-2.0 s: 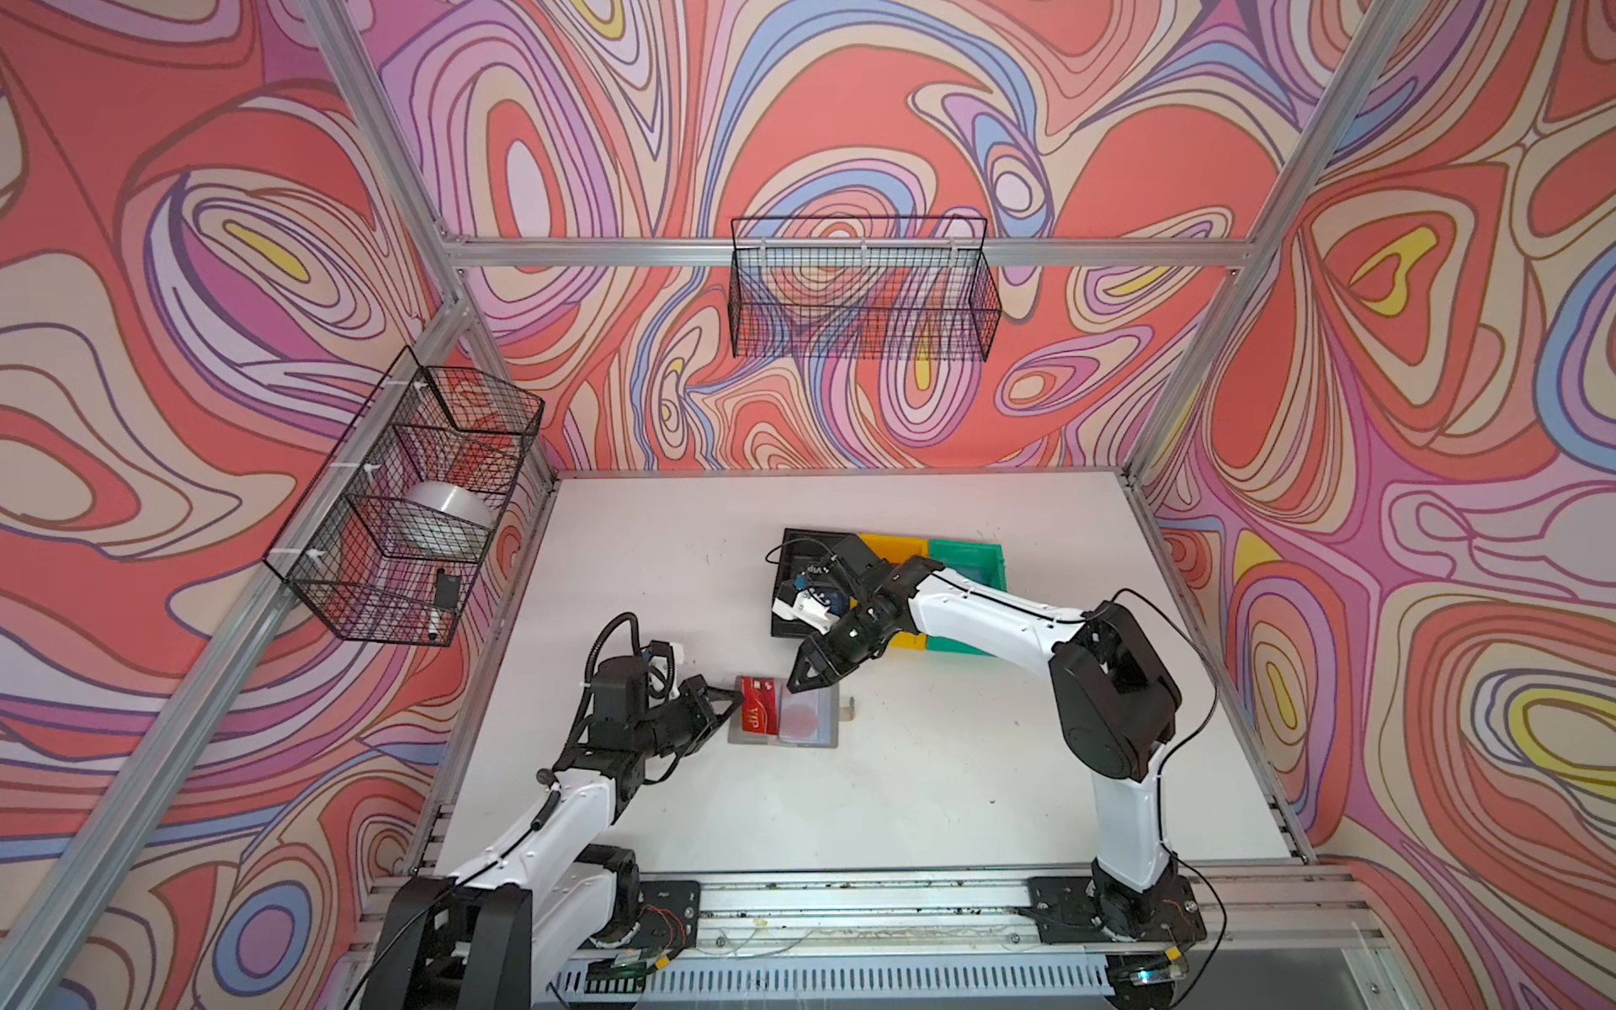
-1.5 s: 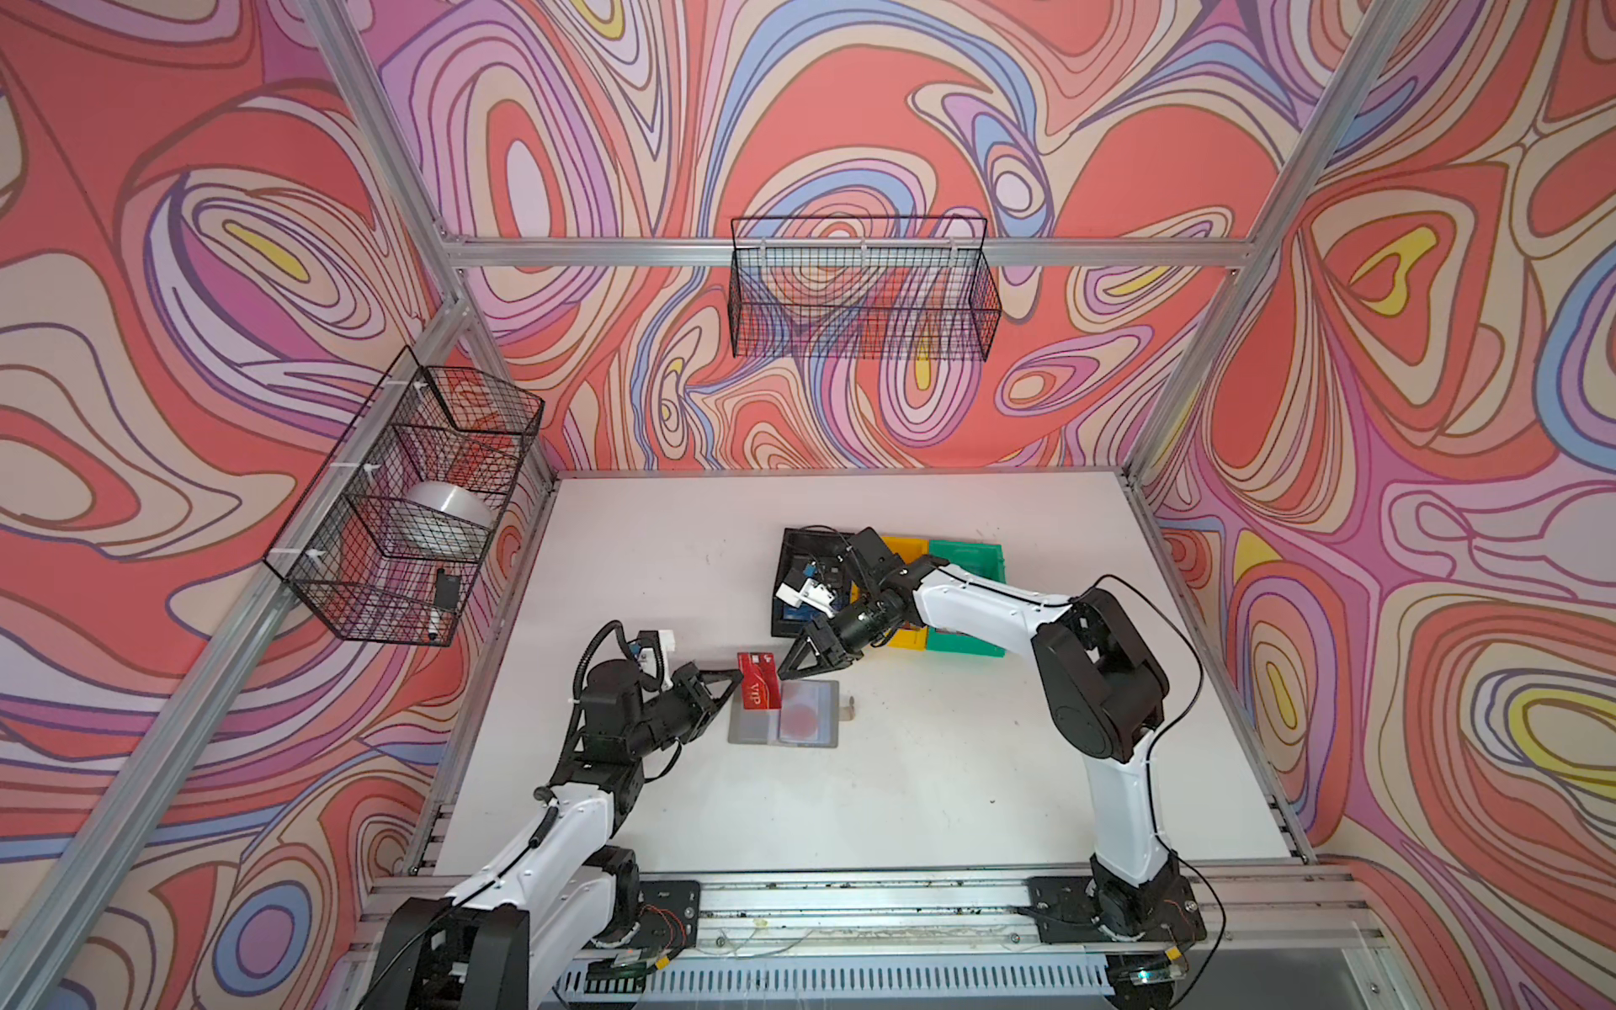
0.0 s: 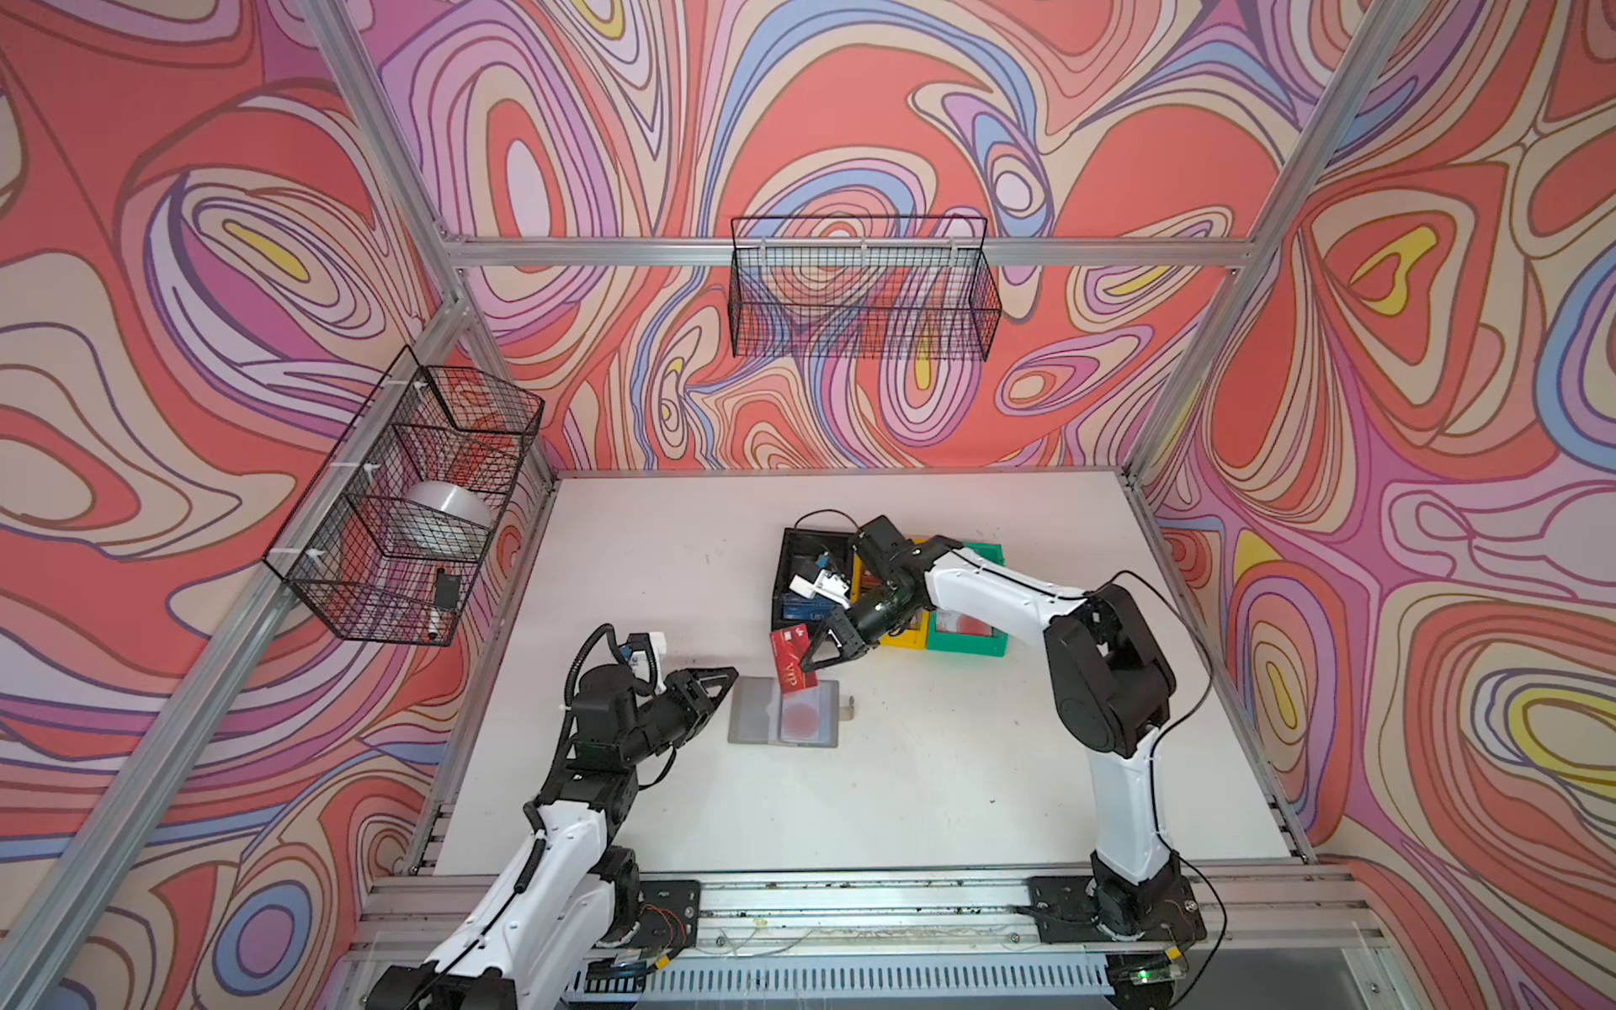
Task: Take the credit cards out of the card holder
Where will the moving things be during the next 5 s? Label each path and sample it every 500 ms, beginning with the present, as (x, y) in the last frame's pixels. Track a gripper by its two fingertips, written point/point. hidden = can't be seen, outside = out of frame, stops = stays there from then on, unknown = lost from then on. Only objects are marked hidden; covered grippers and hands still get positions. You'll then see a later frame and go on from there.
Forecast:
red credit card: (793, 656) (855, 594) (876, 604) (885, 610) (886, 613) (886, 614) (886, 614) (886, 614) hidden hidden hidden
robot's left gripper: (730, 680)/(735, 673) (728, 692)/(735, 683) (728, 696)/(736, 687) (729, 698)/(736, 689) (728, 698)/(736, 688) (728, 698)/(736, 688) (728, 698)/(736, 688) (728, 697)/(735, 688) (727, 711)/(734, 702) stops
robot's right gripper: (803, 667)/(804, 667) (885, 591)/(886, 590) (906, 595)/(906, 594) (907, 609)/(908, 608) (907, 623)/(907, 622) (906, 626)/(907, 620) (899, 623)/(901, 613) (893, 600)/(897, 585) (848, 643)/(854, 635) (816, 697)/(819, 695) (821, 705)/(822, 704)

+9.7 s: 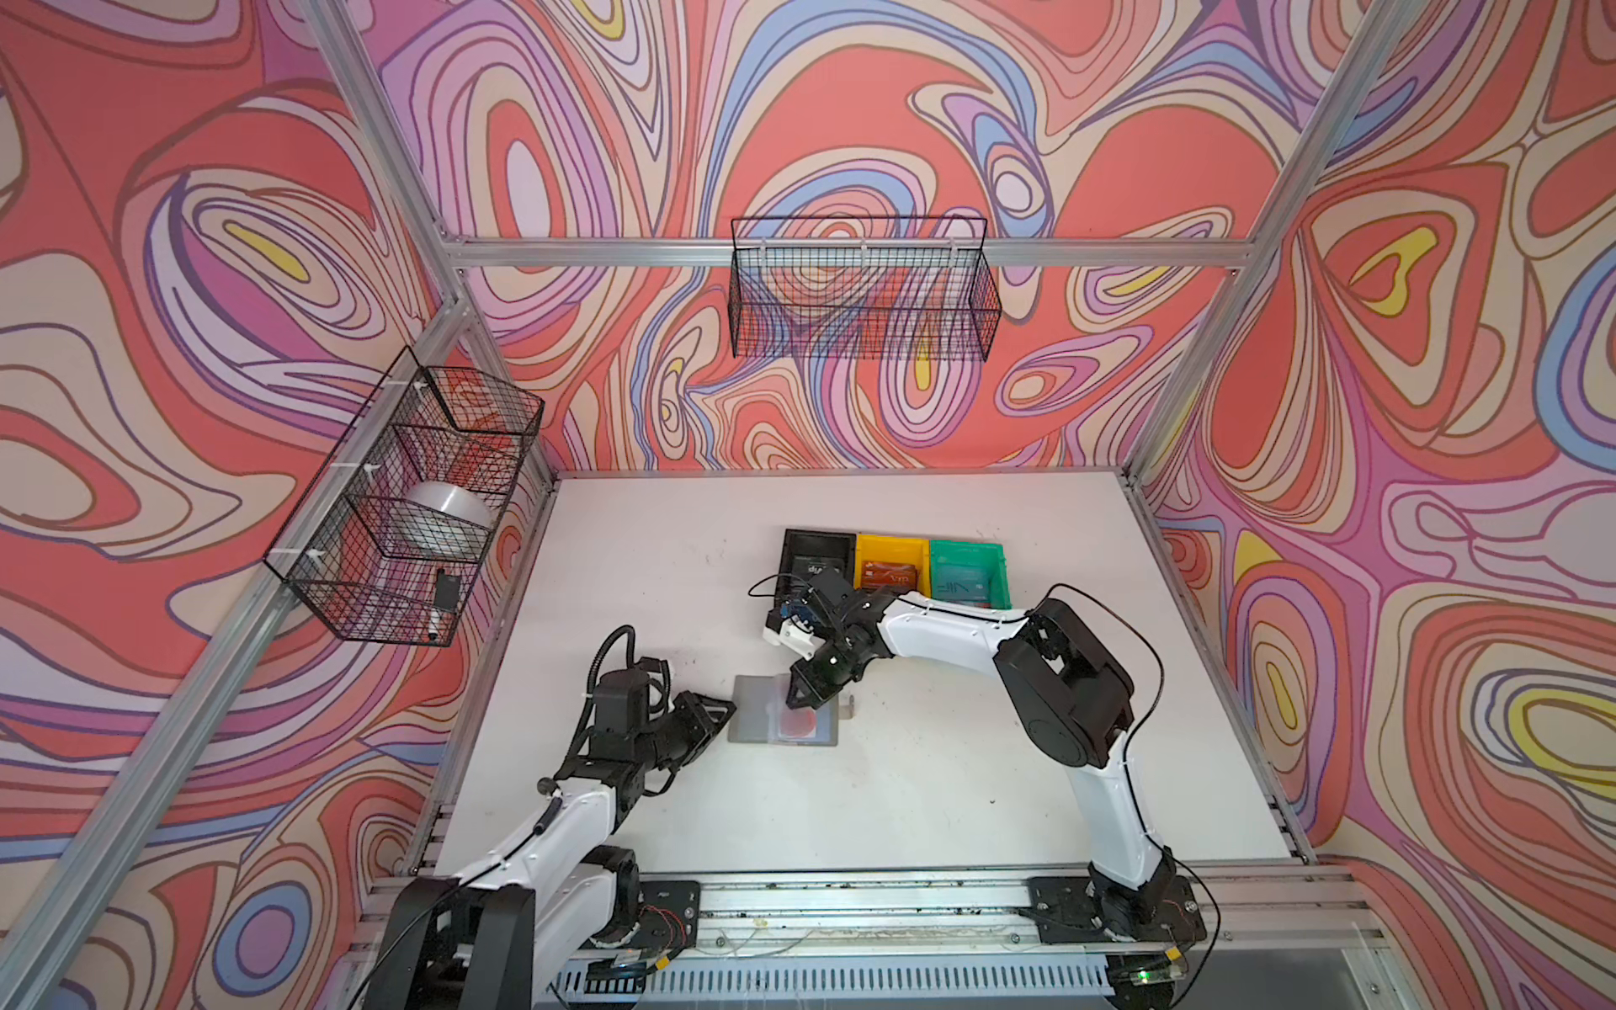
robot's left gripper: (727, 715)/(734, 707) (747, 708)/(754, 699) (772, 704)/(779, 696) (778, 708)/(785, 700) (784, 702)/(790, 694) (784, 701)/(790, 694) (785, 701)/(791, 693) (773, 701)/(782, 692) (756, 708)/(767, 698) stops
robot's right gripper: (789, 705)/(791, 704) (788, 705)/(790, 704) (787, 705)/(789, 704) (787, 705)/(789, 704) (810, 688)/(812, 687) (825, 691)/(827, 690) (816, 692)/(818, 691) (814, 692)/(816, 691) (813, 692)/(815, 691) (796, 696)/(797, 695) (770, 696)/(772, 695)

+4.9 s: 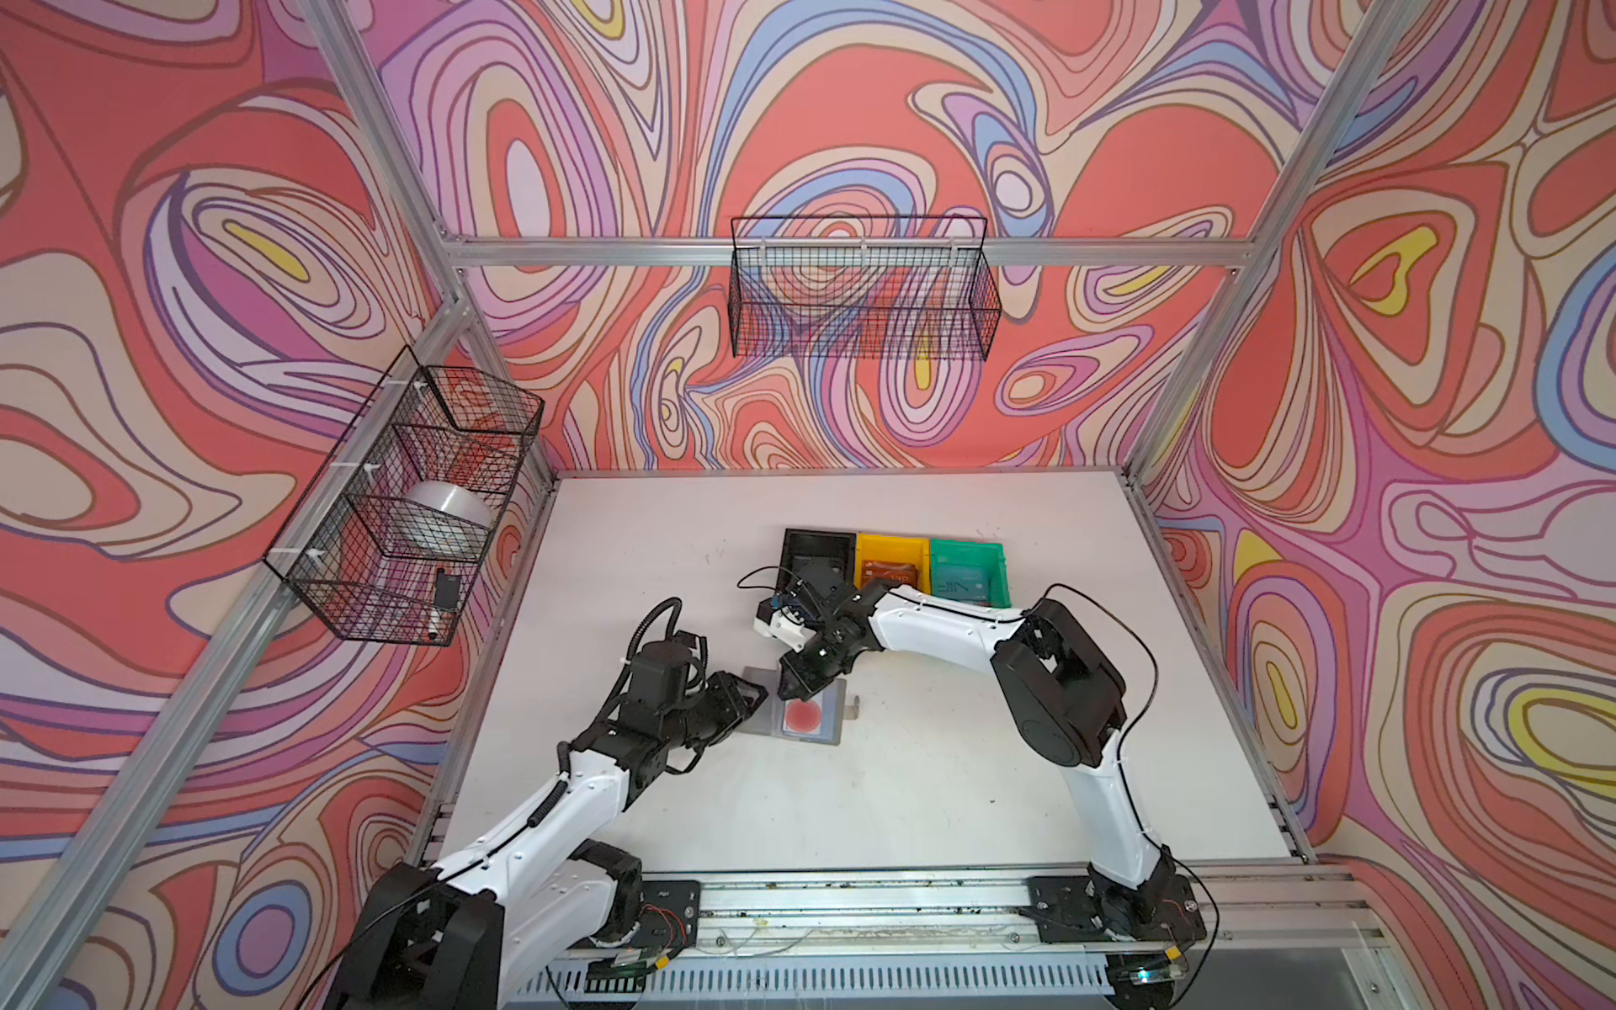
white card with pink circles: (803, 710) (803, 710) (803, 707) (798, 707) (793, 707) (793, 707) (793, 707) (787, 706) (780, 702) (780, 688) (780, 675)
robot's right gripper: (781, 697)/(782, 695) (781, 706)/(783, 705) (817, 691)/(818, 690) (821, 696)/(822, 696) (817, 697)/(818, 697) (817, 697)/(818, 697) (817, 698)/(818, 697) (817, 698)/(817, 697) (817, 698)/(818, 697) (817, 671)/(827, 666) (806, 669)/(814, 670)

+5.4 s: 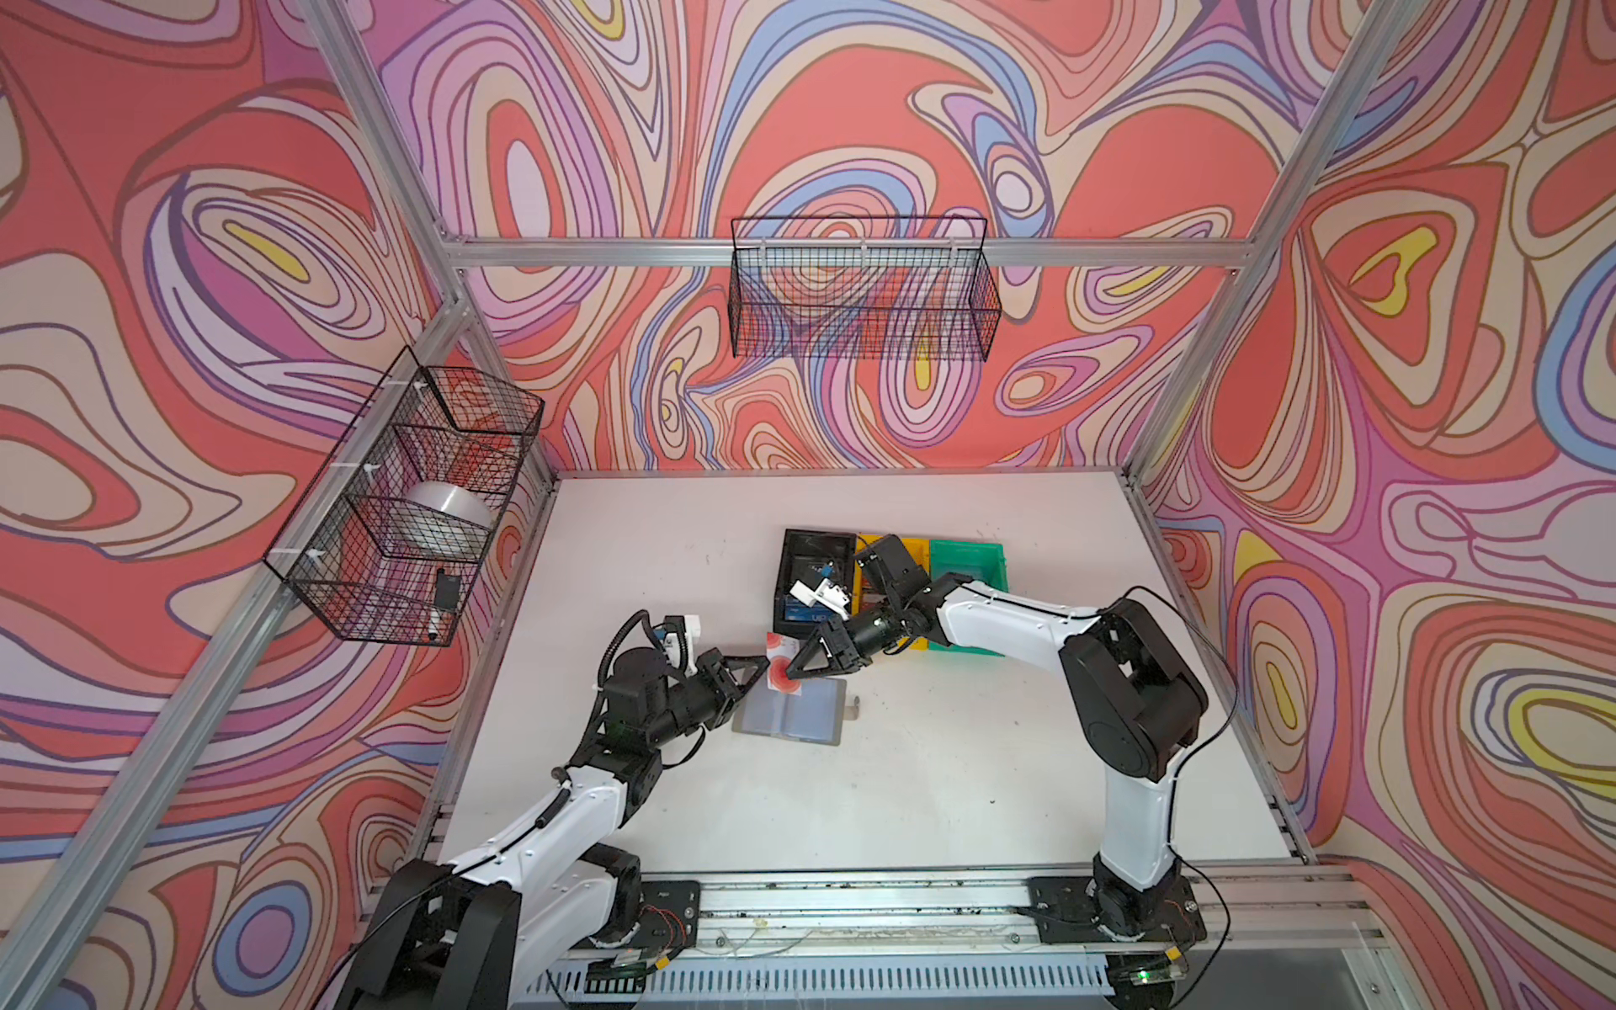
white card with pink circles: (780, 664) (778, 664) (783, 662) (785, 659) (846, 628) (921, 596) (974, 582) (965, 605) stops
robot's left gripper: (768, 662)/(768, 662) (764, 661)/(764, 661) (765, 661)/(765, 661) (767, 661)/(767, 661) (757, 688)/(763, 680) (751, 700)/(760, 690) stops
robot's right gripper: (788, 673)/(795, 674) (792, 677)/(801, 678) (798, 669)/(806, 670) (788, 671)/(793, 672) (805, 647)/(806, 647) (944, 599)/(945, 598) (993, 584)/(993, 583) (987, 595)/(987, 594) (980, 622)/(980, 621) (978, 632)/(979, 627) (976, 612)/(980, 597)

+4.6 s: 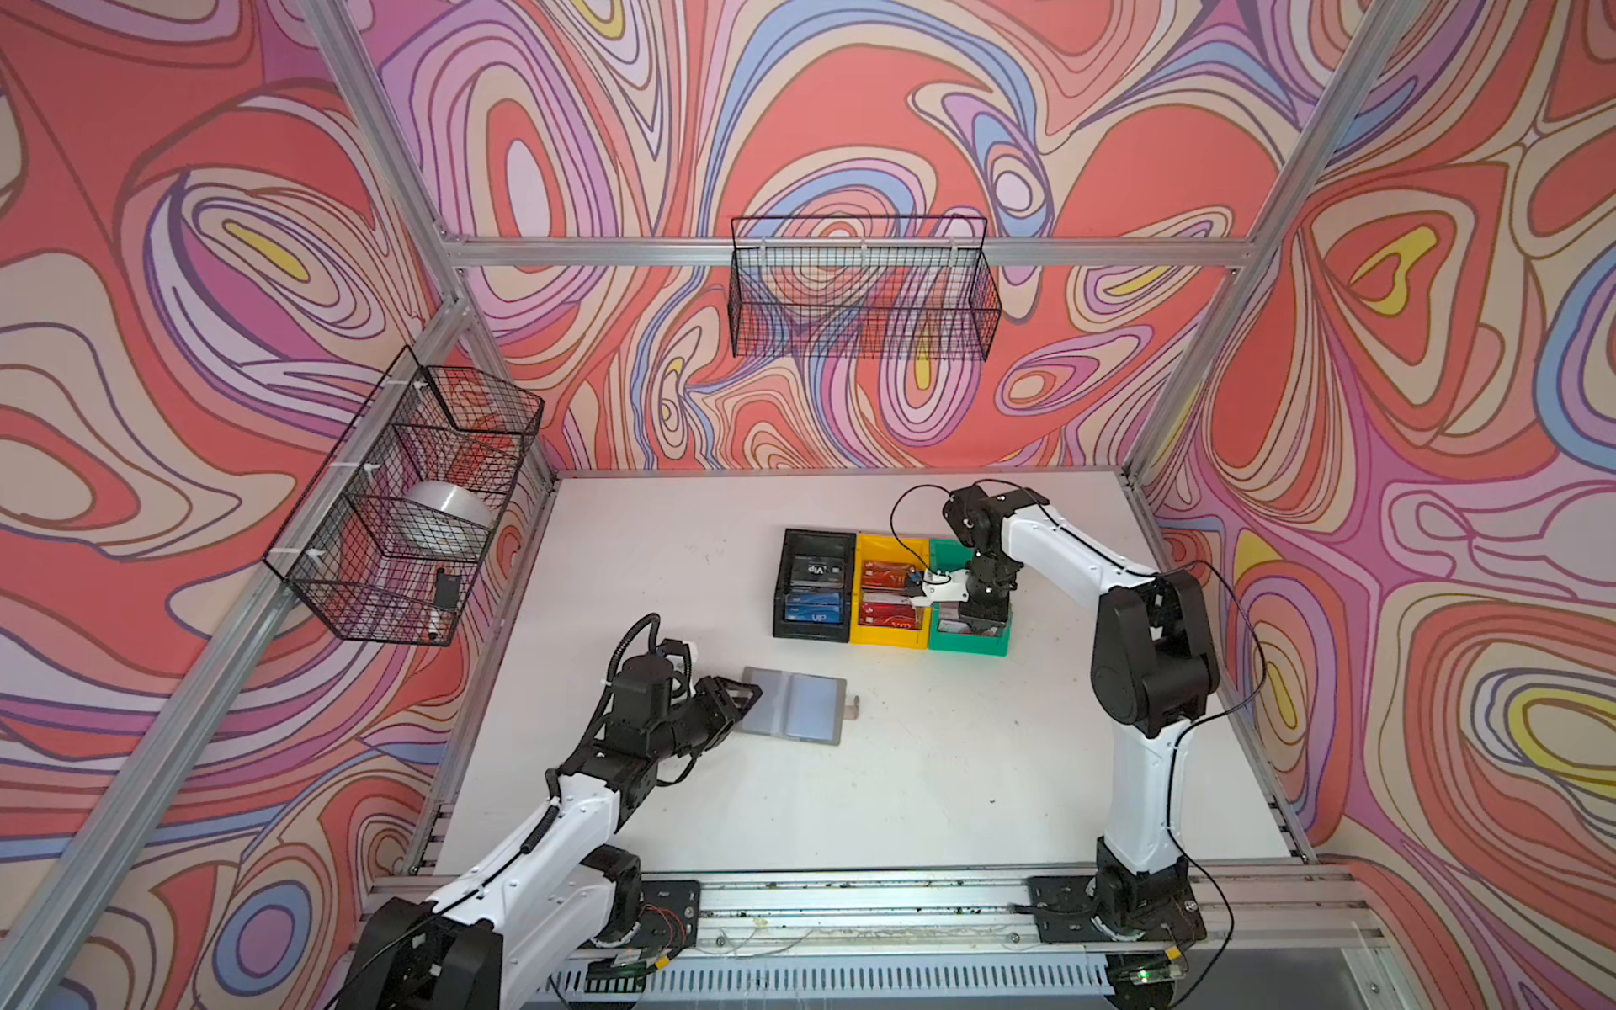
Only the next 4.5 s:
robot's left gripper: (751, 701)/(760, 691) (749, 702)/(759, 692) (718, 685)/(734, 675) (691, 695)/(714, 684) (616, 683)/(680, 661) (607, 674)/(672, 658) (606, 653)/(672, 645) (604, 646)/(667, 637) (620, 621)/(679, 616) (619, 616)/(678, 611)
robot's right gripper: (977, 632)/(978, 624) (977, 603)/(981, 588) (955, 565)/(988, 543) (939, 638)/(974, 628) (977, 604)/(1032, 592) (994, 588)/(1049, 580) (998, 577)/(1053, 572) (1001, 596)/(1056, 592) (1003, 591)/(1059, 588) (1007, 584)/(1065, 583)

